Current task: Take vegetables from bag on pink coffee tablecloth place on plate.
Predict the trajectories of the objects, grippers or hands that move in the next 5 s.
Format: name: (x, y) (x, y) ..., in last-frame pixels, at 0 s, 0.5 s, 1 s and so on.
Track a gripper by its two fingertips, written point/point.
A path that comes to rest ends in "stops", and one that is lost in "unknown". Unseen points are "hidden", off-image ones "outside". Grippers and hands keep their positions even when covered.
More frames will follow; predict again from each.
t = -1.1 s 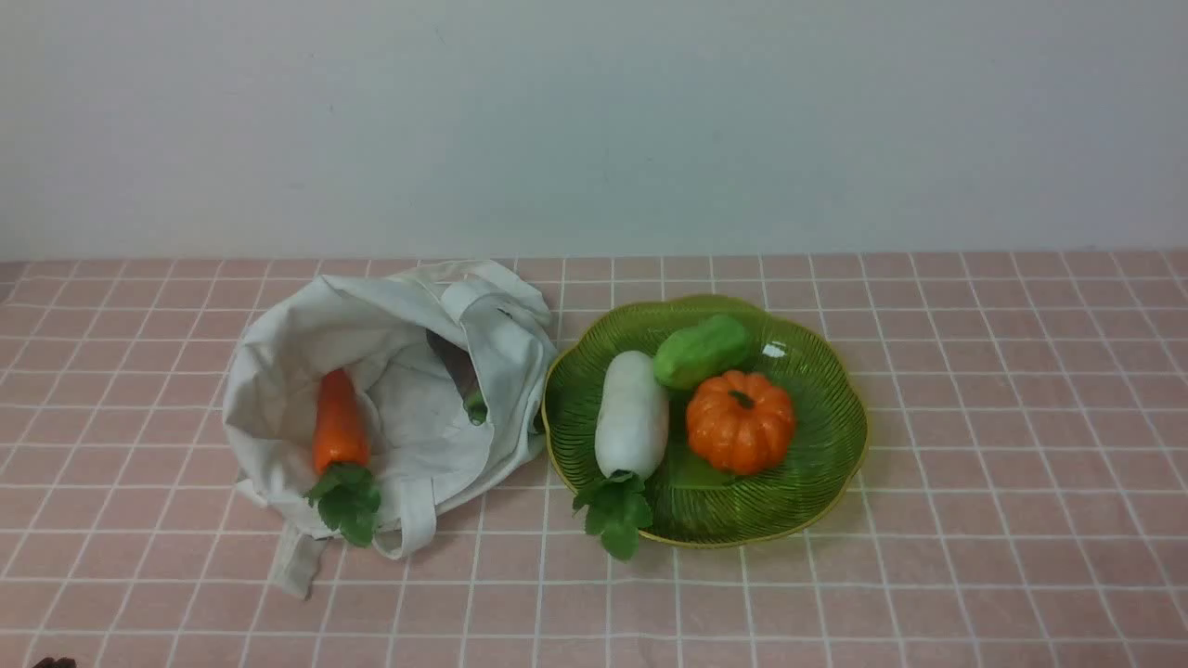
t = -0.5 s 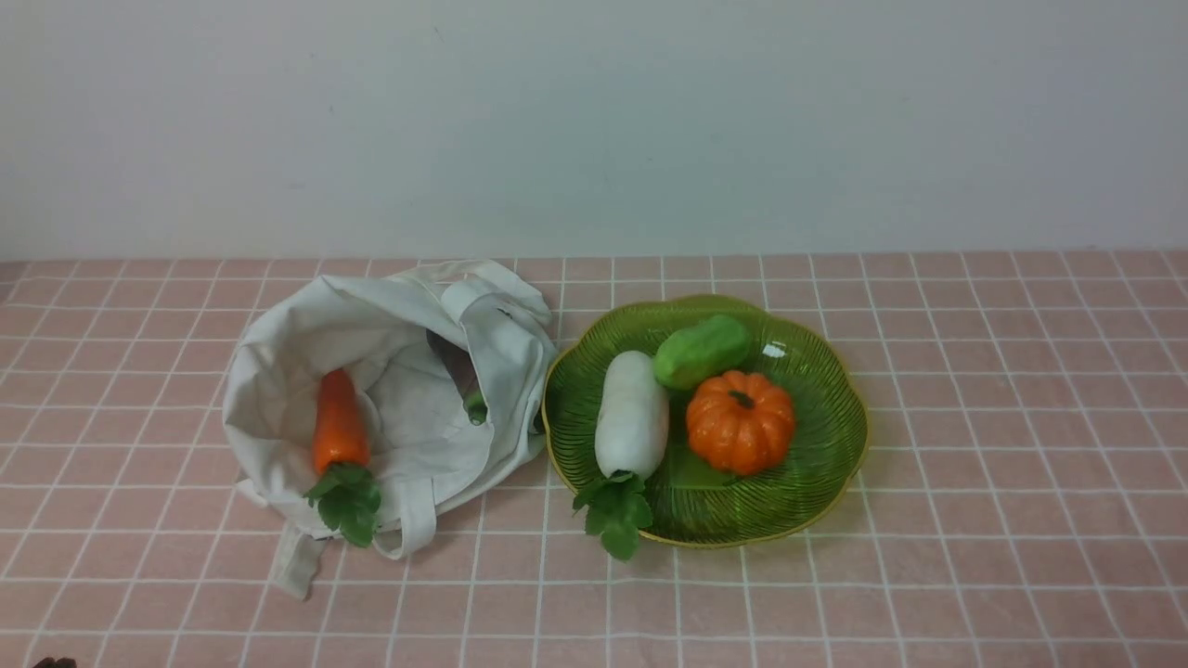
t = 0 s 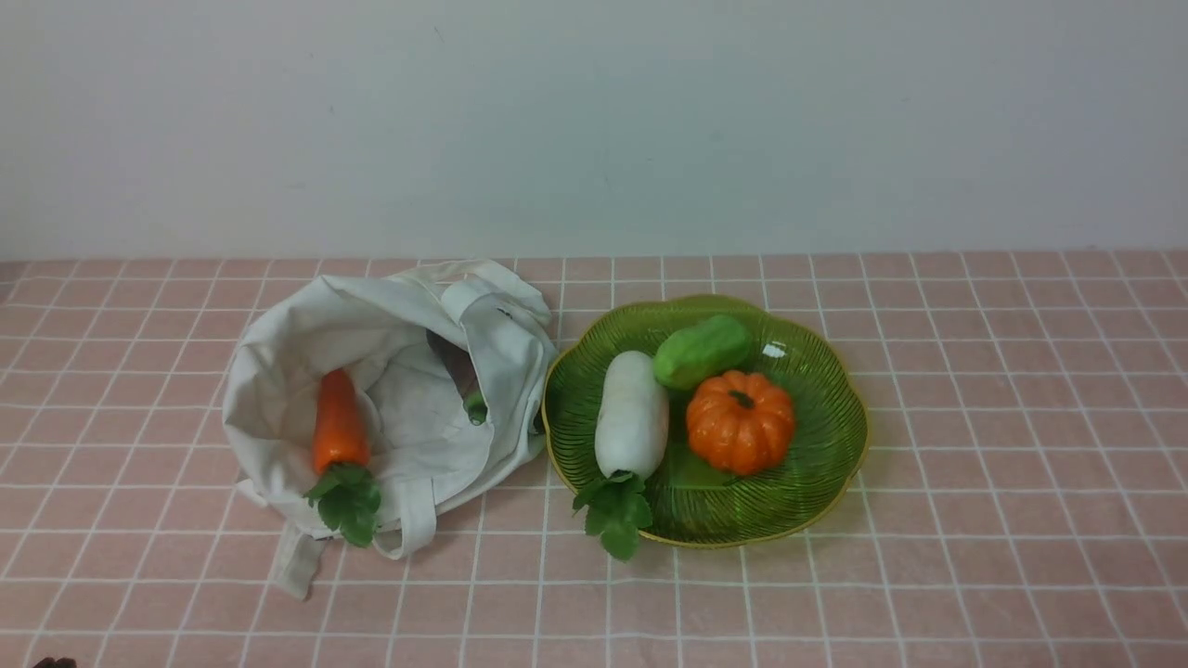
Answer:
purple eggplant: (449, 360) (449, 360) (449, 360) (449, 360) (449, 360) hidden hidden hidden hidden (347, 413) (676, 423)
robot's left gripper: outside (141, 666)/(141, 666) (161, 614)/(161, 614) (278, 498)/(280, 498) (390, 400)/(416, 397) (440, 431)/(492, 415) (451, 412)/(501, 393) (457, 402)/(504, 383) (445, 435)/(476, 431) (303, 455)/(346, 458) (672, 447)/(708, 451)

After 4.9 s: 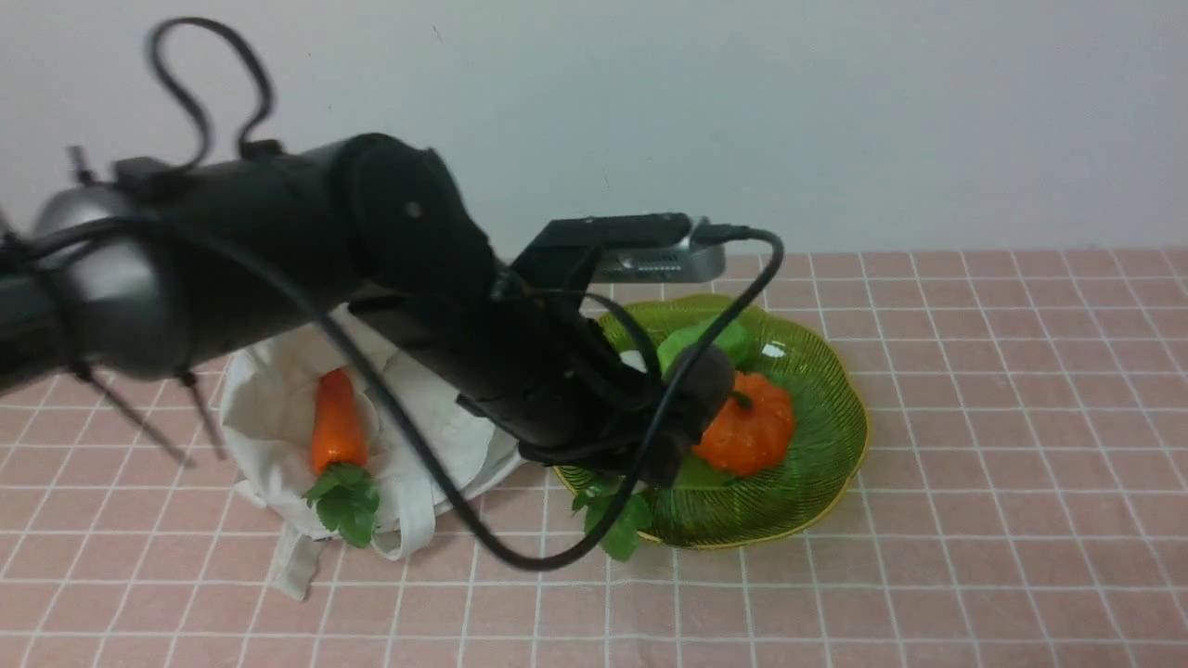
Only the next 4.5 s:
purple eggplant: (672, 423) (695, 432) (683, 465) (676, 484) stops
orange pumpkin: (741, 421) (772, 399) stops
robot's left gripper: (645, 452)/(682, 457) (682, 460)/(733, 471) (585, 306)/(620, 318) (292, 509)/(292, 509) (189, 622)/(189, 622) (252, 628)/(252, 628) (176, 633)/(176, 633) (52, 646)/(52, 646) outside outside

